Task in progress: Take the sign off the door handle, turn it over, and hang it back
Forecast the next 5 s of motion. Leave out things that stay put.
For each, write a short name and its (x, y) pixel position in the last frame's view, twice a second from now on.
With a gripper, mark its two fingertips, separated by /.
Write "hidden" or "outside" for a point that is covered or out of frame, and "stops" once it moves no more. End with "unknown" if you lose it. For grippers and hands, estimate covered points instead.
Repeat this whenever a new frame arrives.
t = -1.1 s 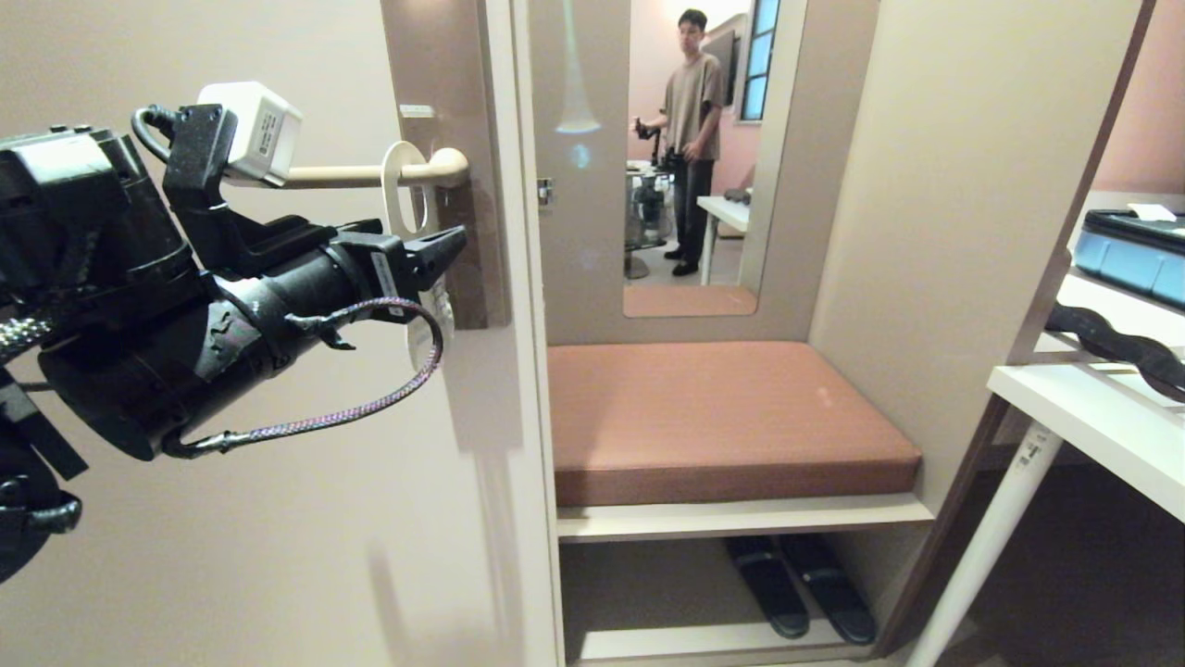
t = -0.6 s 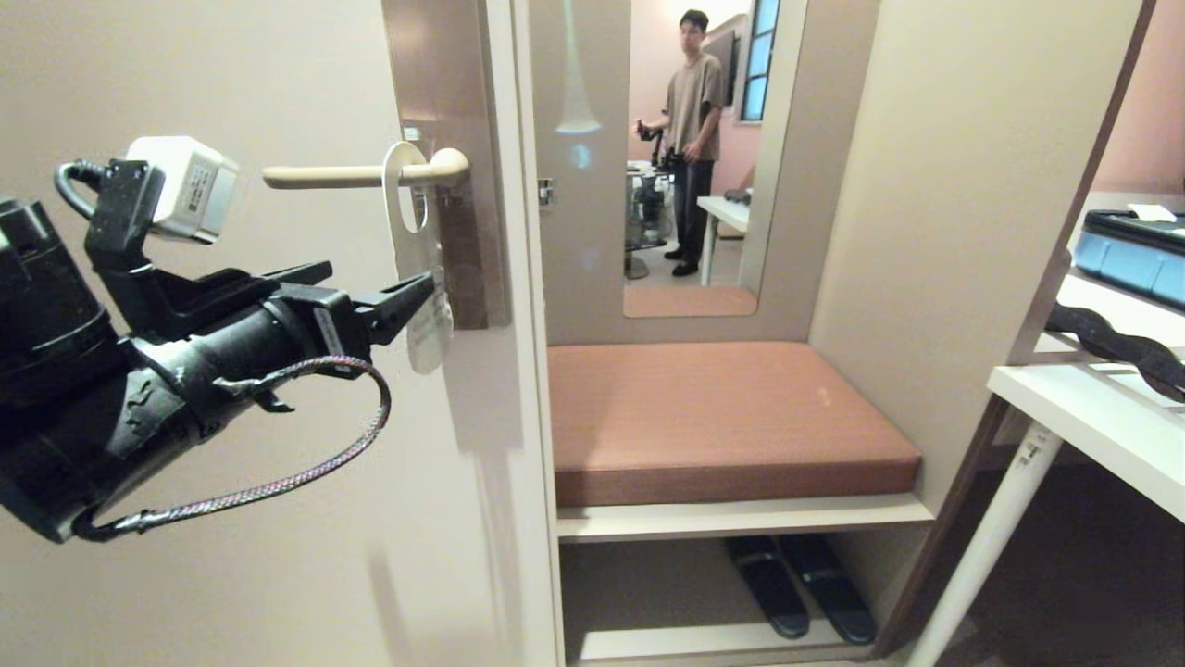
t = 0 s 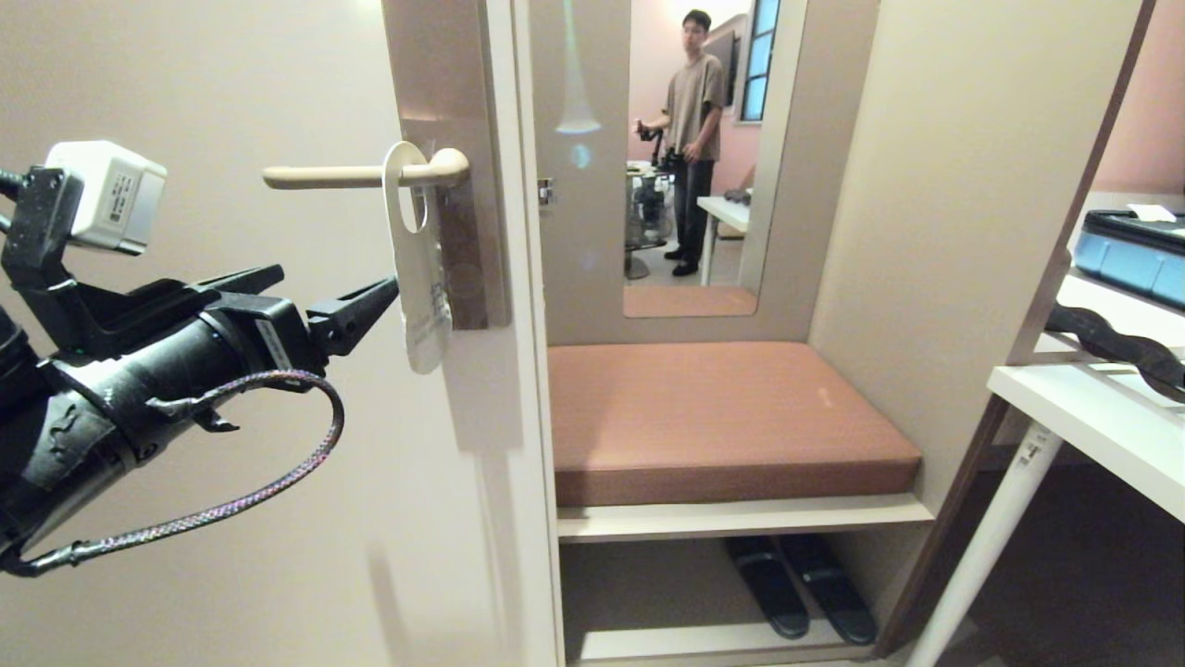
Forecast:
blue and white door hanger sign: (417, 258) (417, 258) (417, 258) (422, 256) (429, 254) (437, 251) (445, 248) stops
robot's left gripper: (276, 272)/(388, 281) (331, 258)/(348, 259) (368, 246)/(370, 246) (398, 258)/(400, 258) (424, 243)/(427, 243) (452, 244)/(454, 244) (472, 242)/(474, 242) (478, 233)/(481, 233) (474, 241)/(476, 242) (466, 257)/(468, 257) (434, 289)/(436, 289)

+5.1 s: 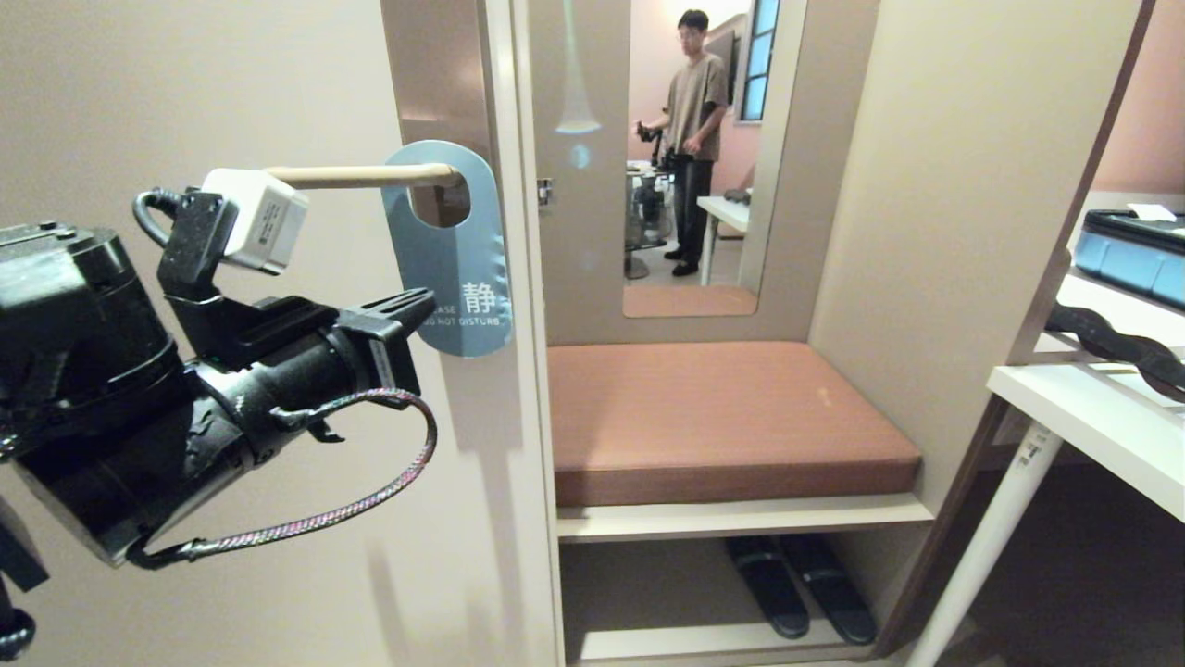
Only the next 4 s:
robot's left gripper: (423, 295)/(425, 295) (279, 327)/(281, 327) (157, 410)/(160, 410) (51, 570)/(54, 570) outside outside stops

